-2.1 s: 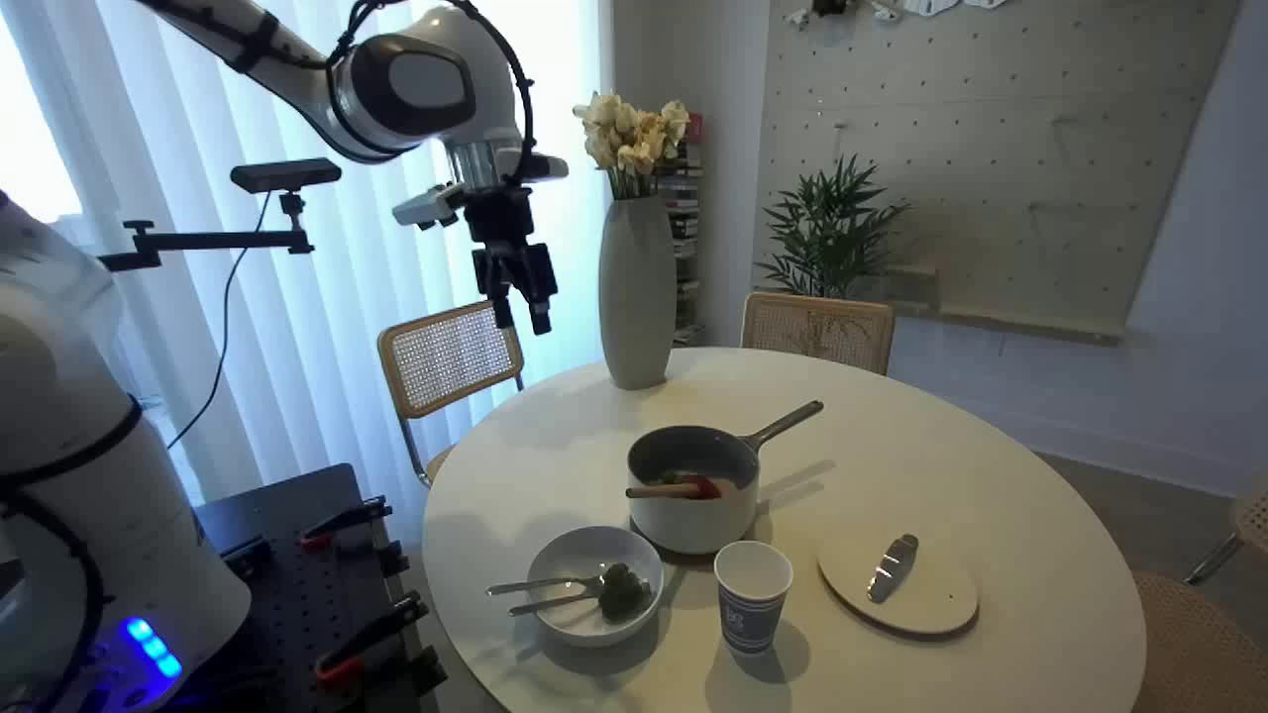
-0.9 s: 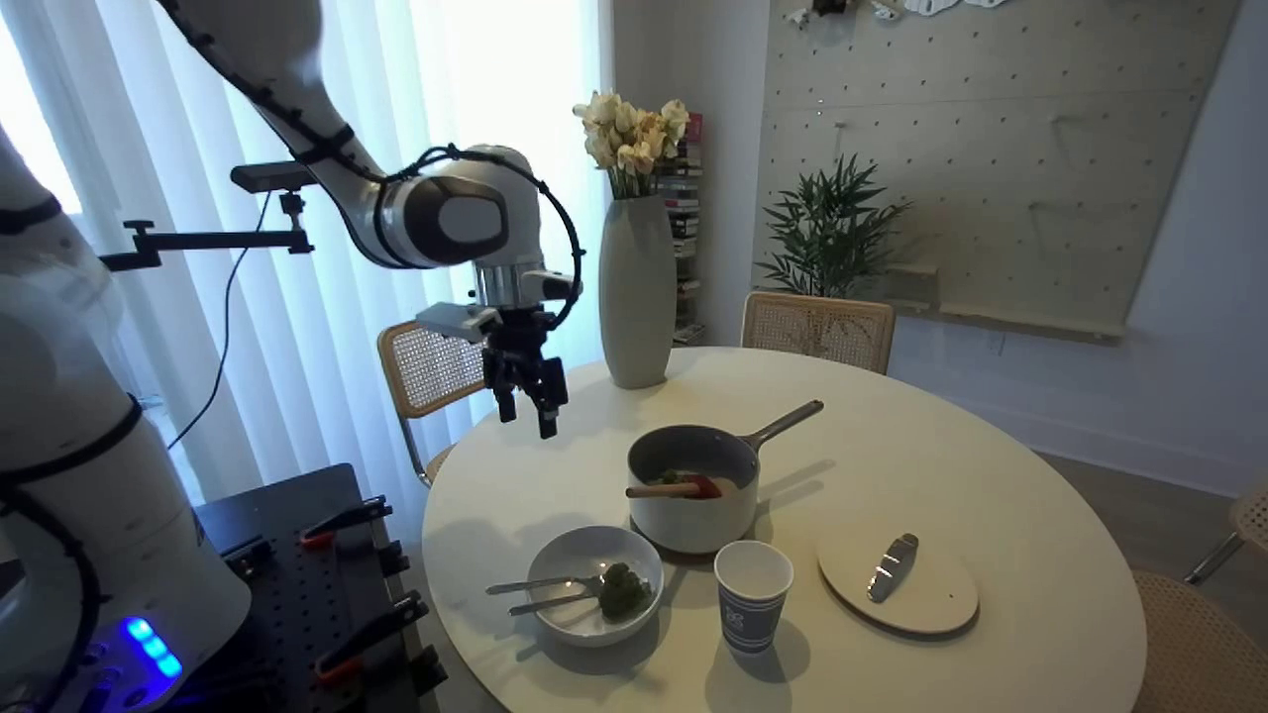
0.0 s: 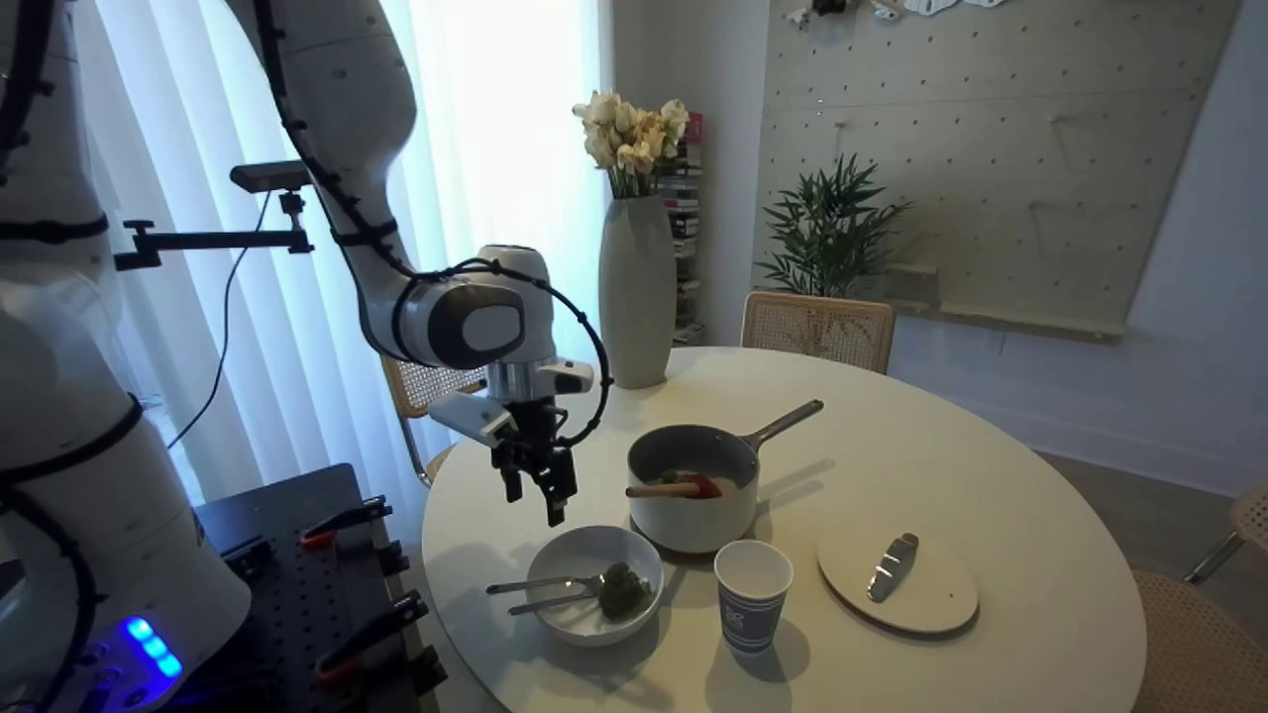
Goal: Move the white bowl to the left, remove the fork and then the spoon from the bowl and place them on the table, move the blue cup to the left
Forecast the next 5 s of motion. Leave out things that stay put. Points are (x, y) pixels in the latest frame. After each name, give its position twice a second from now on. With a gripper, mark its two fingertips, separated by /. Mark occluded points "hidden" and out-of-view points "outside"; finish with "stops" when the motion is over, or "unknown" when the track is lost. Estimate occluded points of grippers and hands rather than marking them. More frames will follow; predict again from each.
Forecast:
white bowl: (594, 586) (594, 586) (594, 586) (594, 586) (592, 588) (590, 584) (580, 561) (565, 529) (549, 497) (538, 485) (537, 485)
metal fork: (559, 582) (559, 582) (559, 582) (559, 582) (556, 584) (555, 582) (547, 561) (535, 531) (523, 501) (515, 489) (513, 489)
metal spoon: (577, 596) (577, 596) (577, 596) (577, 596) (570, 596) (567, 593) (558, 571) (545, 539) (533, 507) (523, 495) (523, 493)
green broccoli floret: (622, 592) (622, 592) (622, 592) (622, 592) (618, 595) (616, 592) (605, 568) (588, 535) (571, 502) (561, 487) (561, 485)
gripper: (557, 521)/(518, 500) (563, 533)/(526, 511) (570, 543)/(534, 521) (563, 556)/(538, 540) (558, 551)/(554, 549) (559, 548)/(556, 546) (553, 532)/(550, 530) (538, 502)/(535, 500) (518, 476)/(515, 474) (506, 466)/(503, 465) (506, 468)/(502, 467)

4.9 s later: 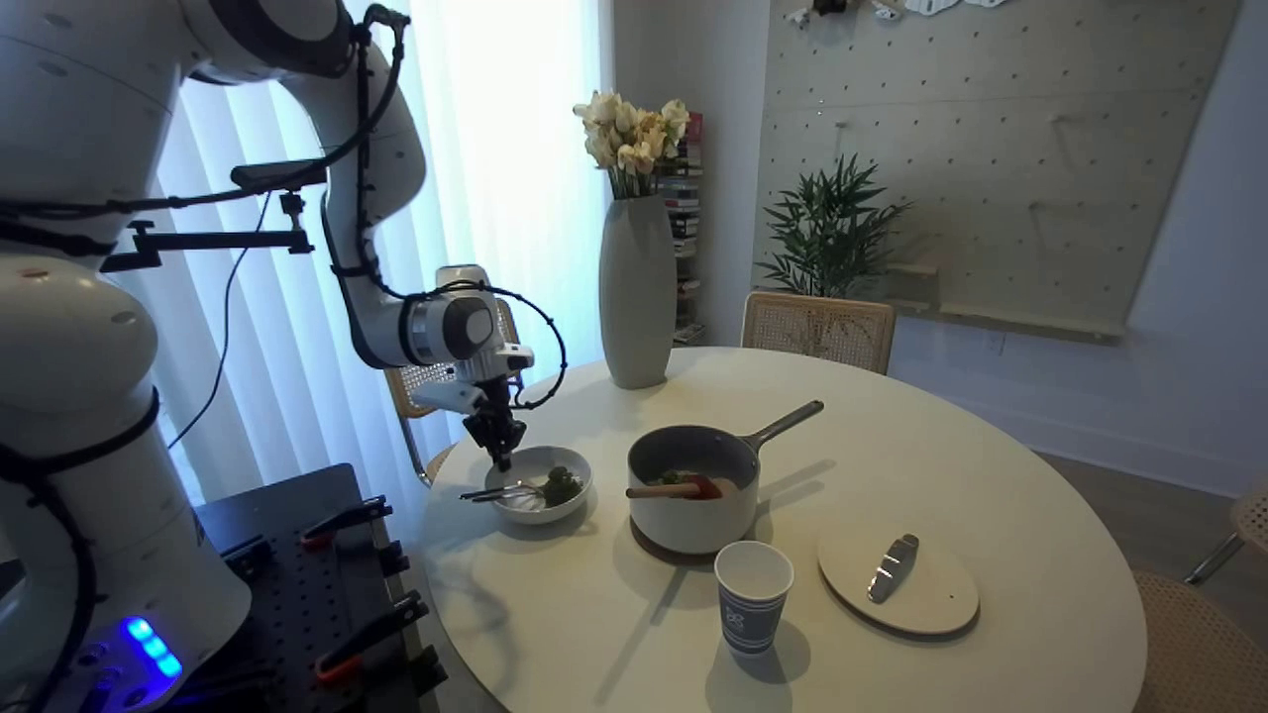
gripper: (506, 468)/(502, 467) (507, 476)/(494, 473) (520, 473)/(489, 464) (531, 438)/(498, 430) (515, 396)/(485, 388) (497, 377)/(473, 366) (497, 377)/(474, 365) (505, 389)/(481, 375) (527, 418)/(501, 398) (518, 439)/(492, 415) (508, 457)/(483, 433)

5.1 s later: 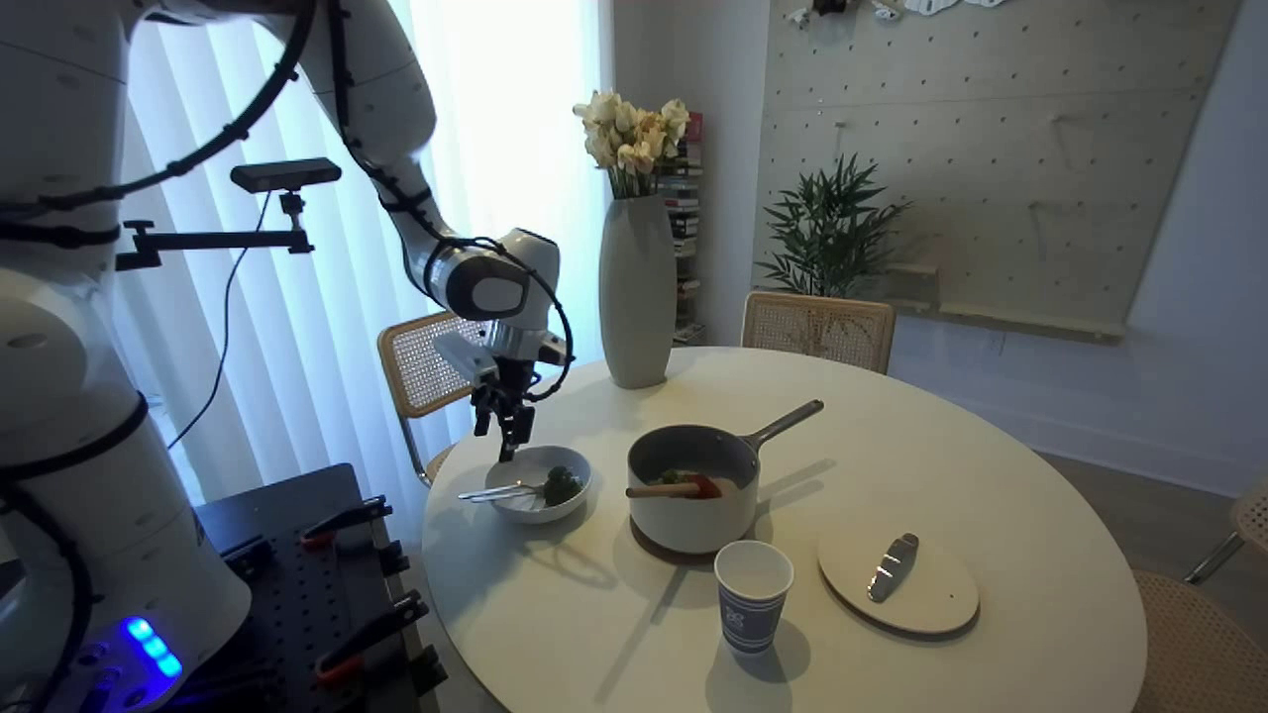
gripper: (507, 460)/(483, 436) (507, 471)/(485, 449) (508, 483)/(487, 461) (510, 490)/(488, 464) (511, 493)/(490, 467) (514, 491)/(494, 465) (518, 489)/(498, 463) (521, 488)/(501, 463) (525, 492)/(505, 465) (534, 488)/(513, 459) (545, 465)/(525, 436)

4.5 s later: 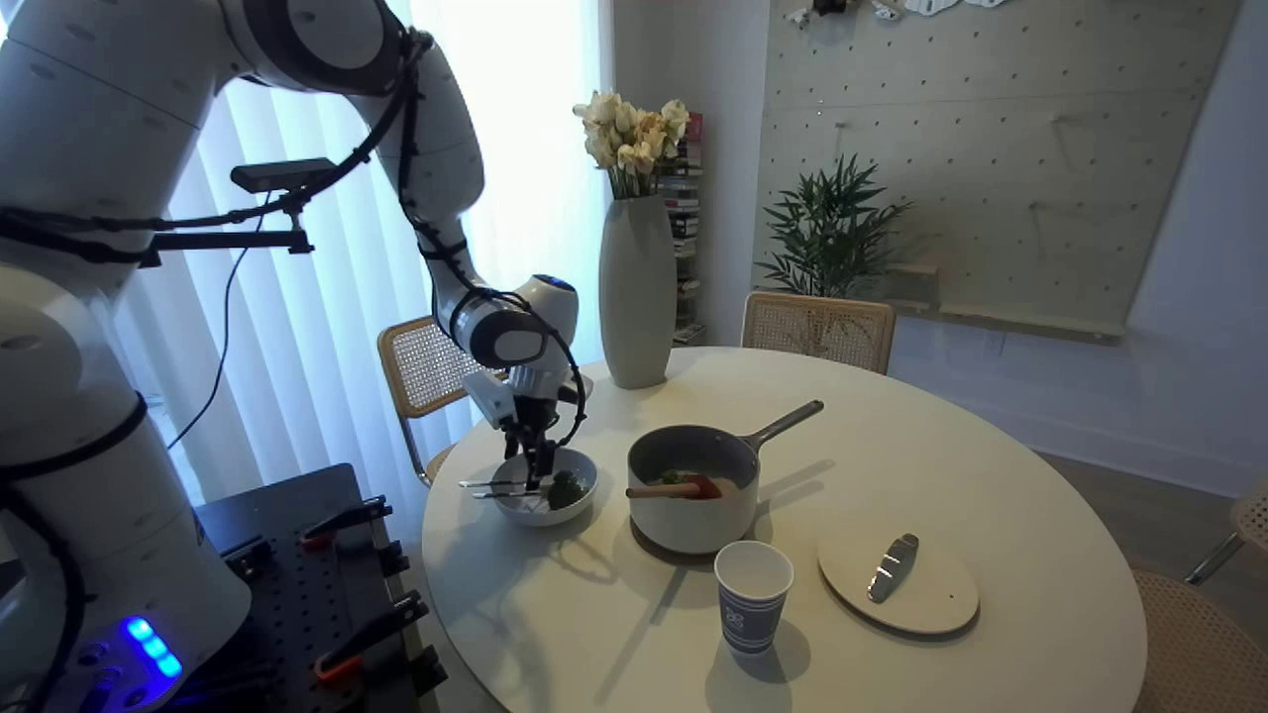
gripper: (533, 488)/(512, 460) (544, 468)/(524, 439) (541, 450)/(527, 430) (529, 465)/(517, 446) (515, 474)/(505, 457) (511, 482)/(503, 464) (514, 489)/(506, 471) (516, 491)/(509, 476) (515, 486)/(513, 483) (518, 484)/(516, 480) (520, 468)/(518, 464)

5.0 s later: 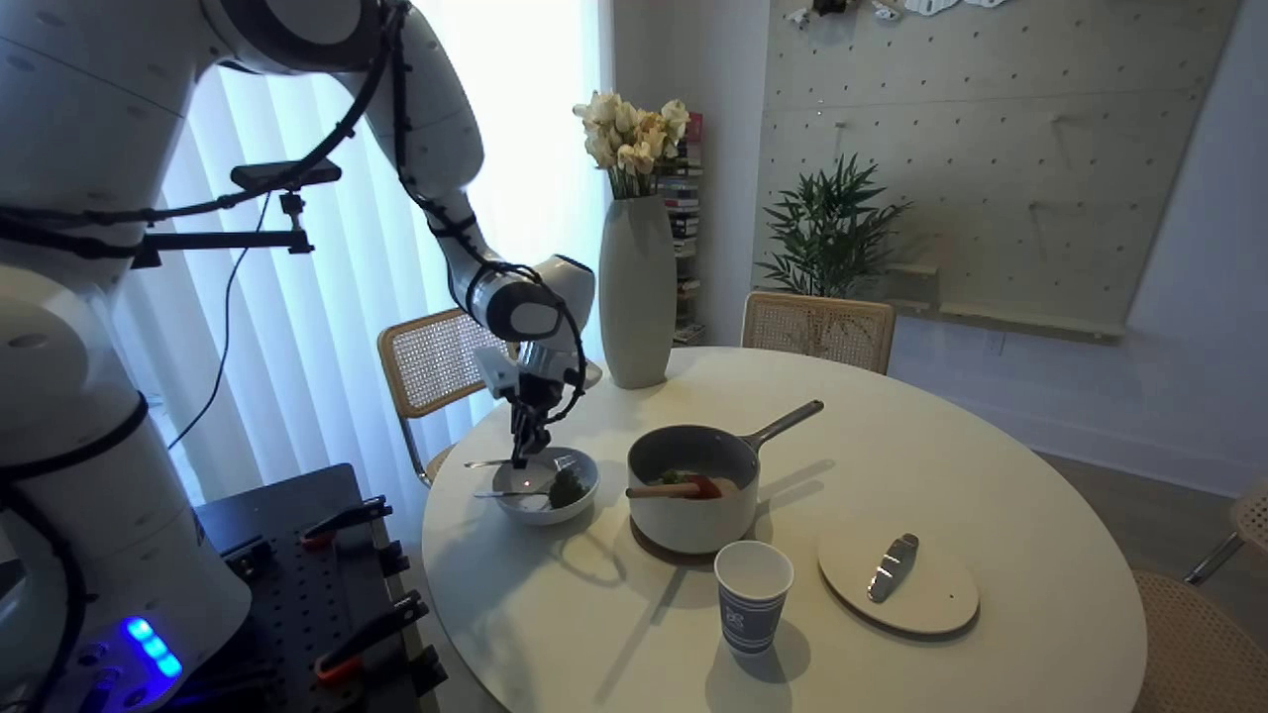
metal fork: (519, 461) (528, 447) (535, 434) (529, 437) (493, 454) (487, 475) (521, 494) (539, 511) (539, 530) (539, 549) (537, 559)
gripper: (520, 468)/(518, 464) (524, 450)/(521, 447) (537, 439)/(535, 436) (532, 442)/(530, 439) (486, 462)/(486, 459) (484, 482)/(484, 478) (519, 499)/(519, 495) (538, 520)/(538, 516) (544, 547)/(544, 543) (537, 557)/(537, 553) (533, 566)/(533, 562)

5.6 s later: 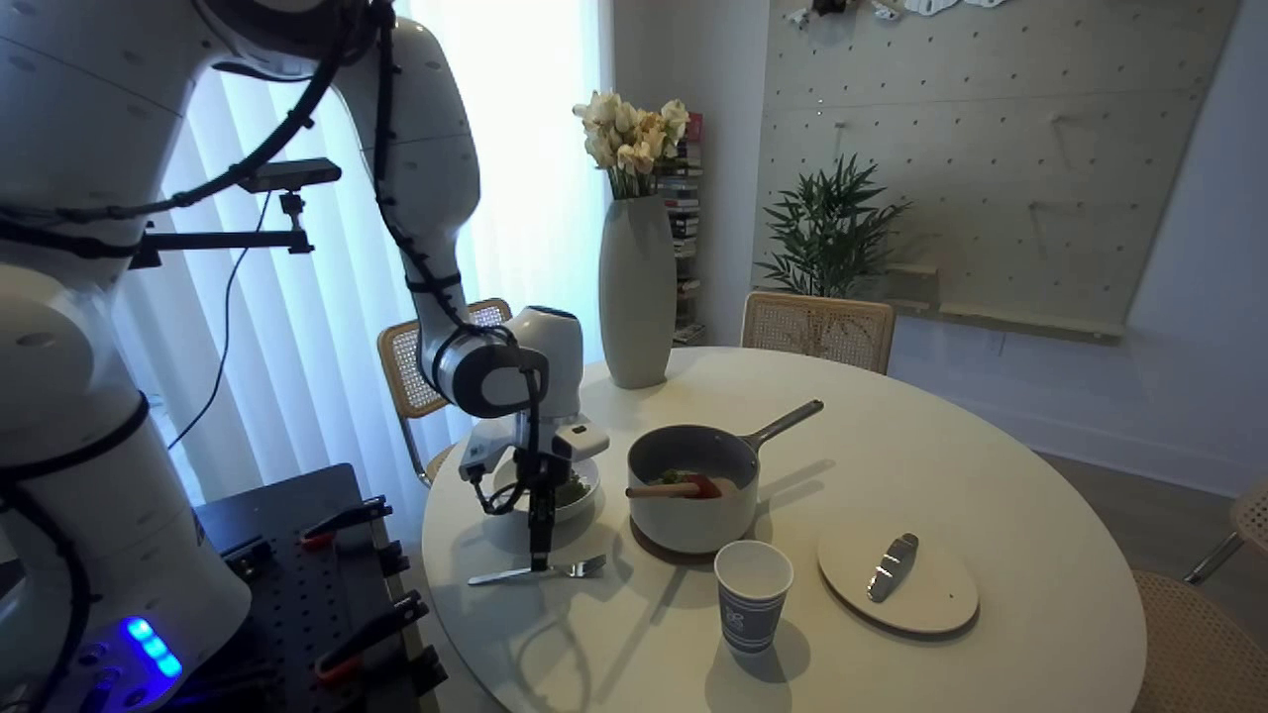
gripper: (541, 568)/(541, 547) (552, 559)/(550, 524) (559, 532)/(555, 501) (559, 496)/(552, 469) (543, 474)/(535, 452) (535, 474)/(532, 467) (528, 495)/(523, 484) (521, 497)/(515, 484) (520, 483)/(513, 472) (526, 488)/(519, 476) (532, 493)/(524, 479)

